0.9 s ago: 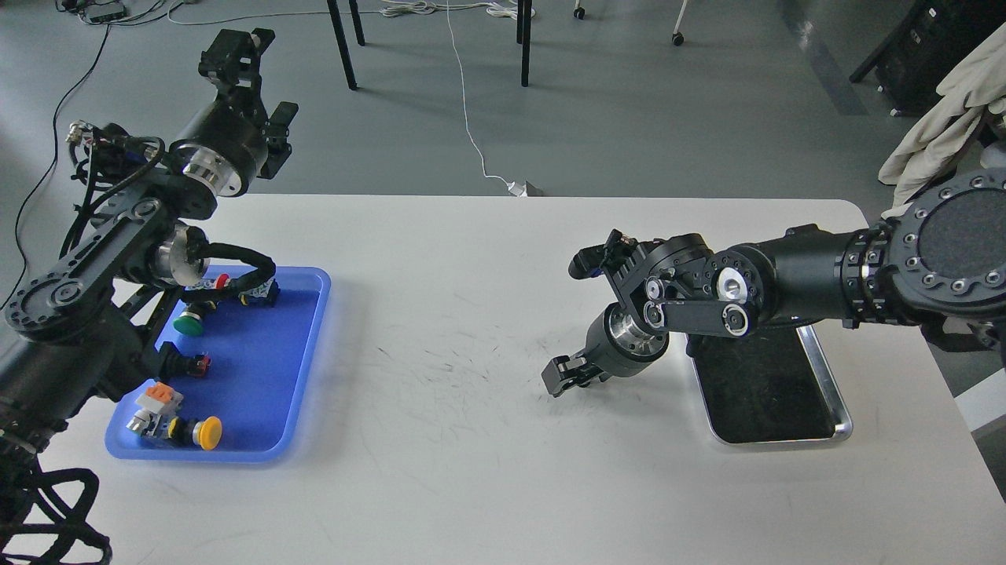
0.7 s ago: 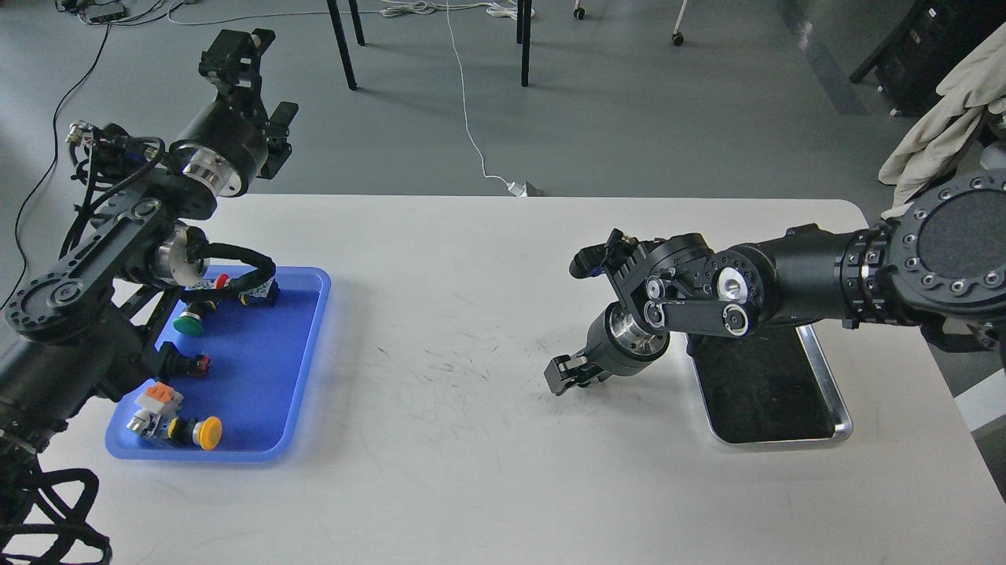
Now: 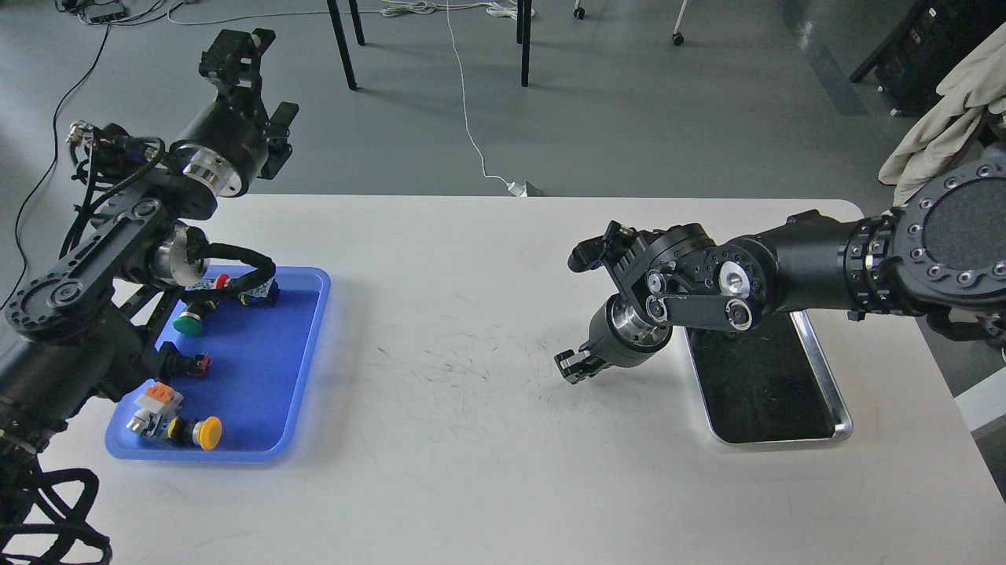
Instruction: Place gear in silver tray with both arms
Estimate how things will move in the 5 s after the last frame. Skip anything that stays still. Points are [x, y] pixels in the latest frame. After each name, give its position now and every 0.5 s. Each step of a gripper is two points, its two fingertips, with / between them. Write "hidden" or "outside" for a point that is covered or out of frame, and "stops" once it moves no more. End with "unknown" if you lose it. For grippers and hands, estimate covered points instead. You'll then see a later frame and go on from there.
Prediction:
small black gear: [567, 372] [626, 341] [755, 347] [752, 367] [753, 380] stops
robot's left gripper: [263, 35]/[288, 102] [261, 33]/[288, 100] [265, 34]/[291, 100] [264, 34]/[290, 101] [265, 34]/[290, 101] [264, 35]/[290, 101] [255, 42]/[280, 108] [252, 72]/[281, 134] [228, 79]/[268, 139] [234, 77]/[275, 136] [240, 81]/[283, 140]
robot's right gripper: [575, 375]/[585, 371] [621, 339]/[631, 335] [755, 350]/[766, 348] [751, 380]/[762, 377] [737, 380]/[772, 372] [702, 265]/[754, 267] [843, 28]/[820, 102] [931, 110]/[867, 166] [861, 100]/[794, 153] [883, 115]/[812, 163] [845, 127]/[779, 174]

